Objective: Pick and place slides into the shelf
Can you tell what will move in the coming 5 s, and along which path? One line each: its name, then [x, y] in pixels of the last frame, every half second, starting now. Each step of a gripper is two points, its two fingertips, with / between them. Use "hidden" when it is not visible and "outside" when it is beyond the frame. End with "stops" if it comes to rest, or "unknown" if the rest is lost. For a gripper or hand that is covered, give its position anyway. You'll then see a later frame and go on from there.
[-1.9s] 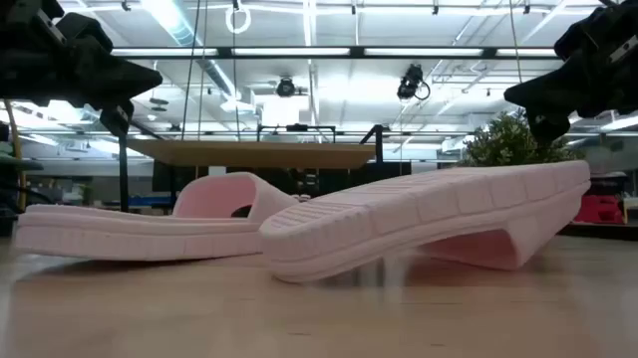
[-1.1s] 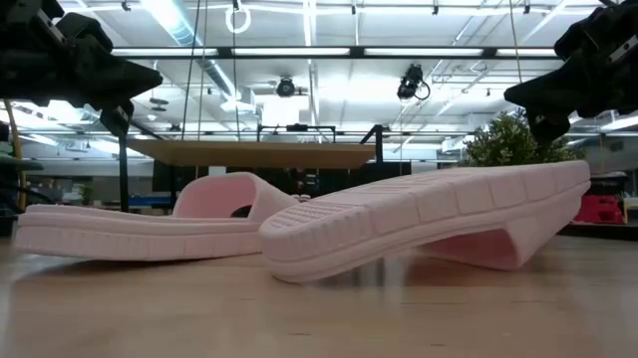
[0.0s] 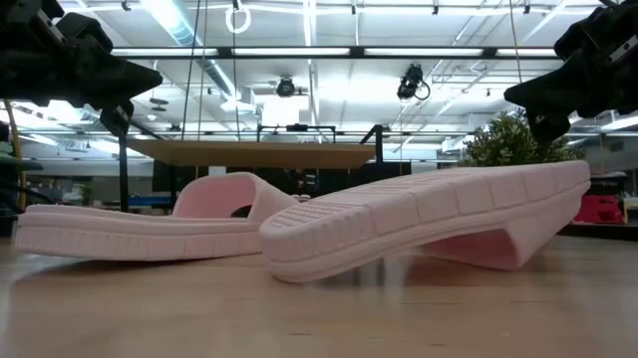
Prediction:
robot's right gripper: [507, 96]/[505, 98] [507, 96]/[505, 98] [507, 96]/[505, 98] [507, 96]/[505, 98] [507, 96]/[505, 98] [507, 96]/[505, 98] [507, 96]/[505, 98] [507, 96]/[505, 98] [507, 96]/[505, 98] [501, 86]/[500, 89] [497, 43]/[496, 46]

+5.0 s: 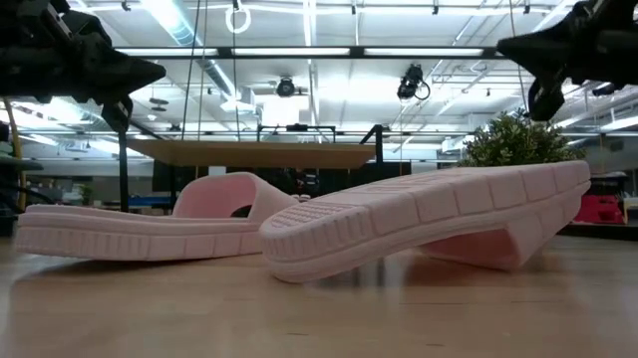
robot's left gripper: [163, 74]/[162, 72] [170, 60]/[170, 59] [209, 14]/[208, 11] [228, 1]/outside [227, 1]/outside [228, 0]/outside [228, 1]/outside outside [170, 8]/outside [161, 18]/[150, 0] [157, 23]/[146, 5]
robot's right gripper: [497, 43]/[496, 46] [461, 16]/[461, 19] outside/[444, 1] outside/[429, 0] outside/[419, 4] outside/[372, 12] outside/[332, 17] [290, 47]/[296, 64] [276, 76]/[283, 96] [261, 117]/[276, 148] [248, 142]/[271, 179]

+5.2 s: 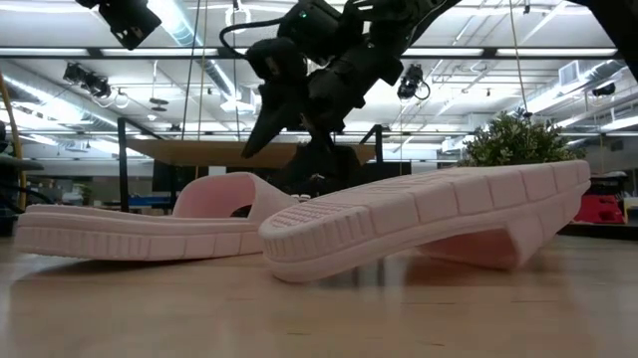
pink slide sandal: [167, 225] [167, 225] [167, 225] [156, 226] [152, 227] [171, 201] [217, 134] [263, 67] [294, 42] [292, 28] [261, 37]
robot's left gripper: [158, 24]/[146, 5] [159, 24]/[147, 5] [158, 24]/[147, 6] [157, 25]/[147, 7] [157, 25]/[147, 8] [158, 26]/[149, 10] [156, 28]/[147, 13] [164, 18]/[156, 3] outside outside outside
robot's right gripper: [248, 153]/[273, 186] [255, 165]/[282, 194] [258, 188]/[287, 216] [237, 165]/[264, 203] [244, 177]/[250, 187] [245, 157]/[246, 159] [274, 69]/[274, 71] [308, 11]/[308, 12] [331, 21]/[331, 22] [325, 1]/[325, 2] [296, 23]/[296, 23]

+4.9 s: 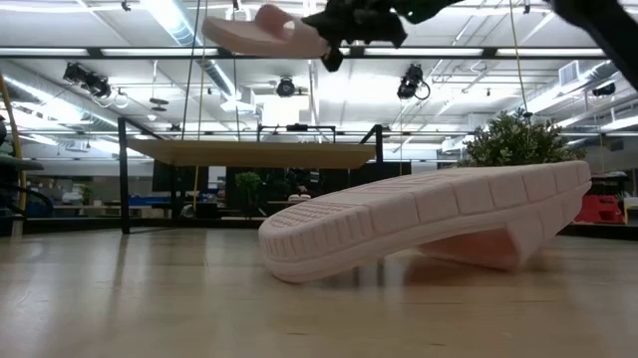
pink slide sandal: [266, 35] [242, 44] [235, 38] [244, 34] [244, 24] [240, 17] [235, 14] [235, 11] [225, 14] [220, 28] [214, 44]
robot's left gripper: outside outside [177, 17]/[183, 8] outside [176, 12]/outside [178, 28]/[195, 1] [184, 31]/[200, 8] [194, 14]/[198, 7] [190, 15]/[194, 7] [179, 24]/[183, 17] [195, 40]/[199, 32]
robot's right gripper: [301, 18]/[301, 18] [279, 33]/[278, 34] [275, 17]/[275, 18] [282, 18]/[282, 19] [281, 7]/[281, 7] [280, 2]/[280, 2] outside outside [286, 1]/[283, 14] [324, 5]/[325, 16] [327, 19]/[328, 29]

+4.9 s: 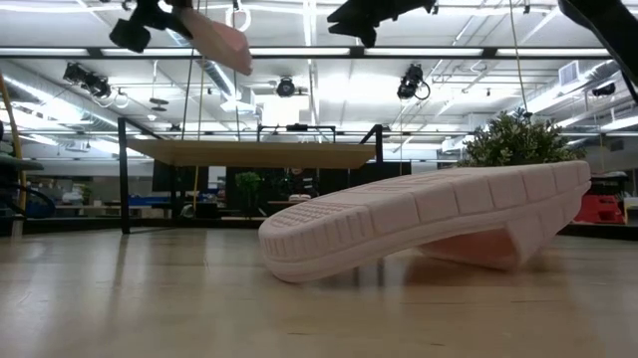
pink slide sandal: [215, 40] [210, 60] [205, 81] [202, 94] [198, 107] [195, 117] [193, 119] [189, 121] [185, 121] stops
robot's left gripper: [191, 34]/[195, 26] [192, 55]/[196, 47] [181, 72]/[187, 66] [173, 93]/[171, 85] [179, 107]/[179, 99] [178, 114]/[179, 106] [174, 115]/[175, 107] [170, 119]/[171, 111] [169, 120]/[172, 107] [167, 120]/[171, 99] [164, 120]/[167, 98]
robot's right gripper: [327, 18]/[328, 28] [322, 15]/[322, 25] [317, 9]/[317, 20] [313, 5]/[313, 16] outside/[307, 8] outside/[303, 5] stops

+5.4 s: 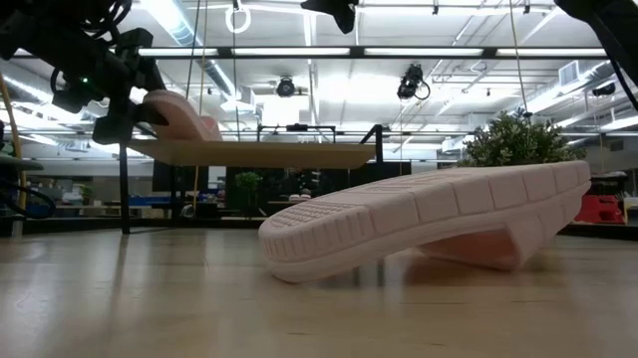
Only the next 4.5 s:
pink slide sandal: [182, 119] [184, 121] [184, 123] [184, 126] [183, 130] [181, 130] [182, 130] stops
robot's left gripper: [168, 119]/[171, 98] [172, 125]/[178, 99] [168, 114]/[175, 86] [162, 125]/[175, 95] [161, 134]/[181, 95] [170, 122]/[186, 82] [173, 116]/[185, 77] [169, 118]/[179, 78] [170, 125]/[180, 86] [172, 123]/[181, 85]

